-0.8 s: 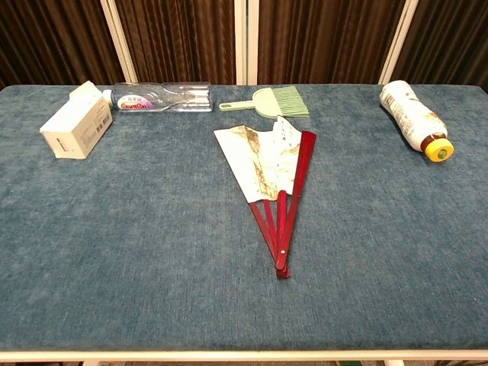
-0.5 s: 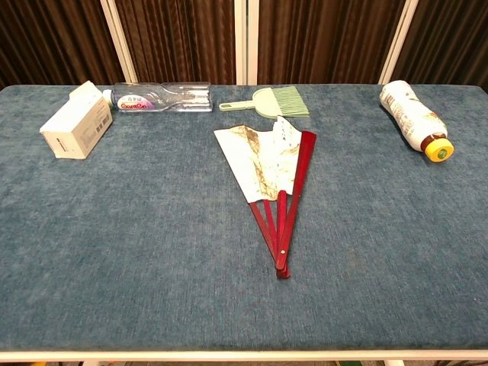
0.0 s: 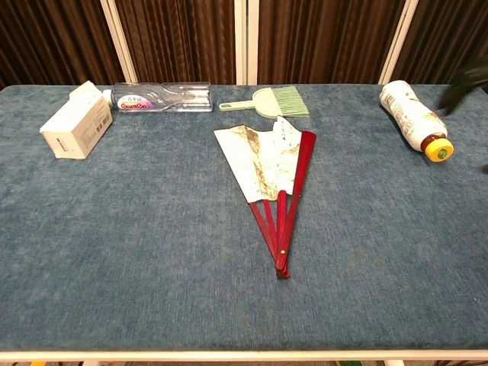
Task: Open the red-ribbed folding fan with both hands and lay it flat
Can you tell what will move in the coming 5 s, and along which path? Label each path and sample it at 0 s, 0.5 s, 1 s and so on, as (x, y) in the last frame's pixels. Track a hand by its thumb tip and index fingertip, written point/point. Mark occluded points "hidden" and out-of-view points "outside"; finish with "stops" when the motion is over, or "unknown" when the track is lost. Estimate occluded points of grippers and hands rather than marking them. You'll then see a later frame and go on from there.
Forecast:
red-ribbed folding fan: (269, 172) (269, 172) (265, 171) (256, 170) (249, 153) (233, 79) (191, 52) (183, 56) (182, 58) (177, 56) (186, 59)
left robot hand: outside outside outside outside outside (75, 79)/(84, 60) (149, 88)/(138, 68) (179, 95)/(159, 75) (184, 92)/(165, 75) (180, 83)/(169, 95) (162, 90)/(148, 96)
right robot hand: (483, 169)/(442, 113) (335, 197)/(309, 160) (295, 193)/(279, 169) (280, 187)/(273, 177) (268, 148)/(262, 143) (245, 66)/(238, 59) (208, 36)/(204, 27) (193, 37)/(189, 27) (190, 39)/(187, 29) (194, 43)/(190, 31) (212, 43)/(207, 32)

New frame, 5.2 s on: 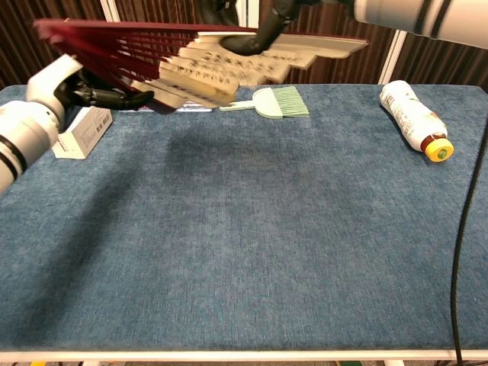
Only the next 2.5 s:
red-ribbed folding fan: (191, 61) (244, 79) (252, 69) (270, 102) (286, 139) (307, 165)
left robot hand: (153, 95)/(137, 93) (110, 103)/(81, 96) (99, 87)/(74, 86) (123, 114)/(102, 116) (130, 142)/(123, 130) (124, 156)/(140, 82)
right robot hand: (221, 43)/(215, 32) (265, 58)/(257, 46) (340, 74)/(330, 59) (366, 113)/(359, 103) (382, 165)/(362, 141) (412, 216)/(343, 137)

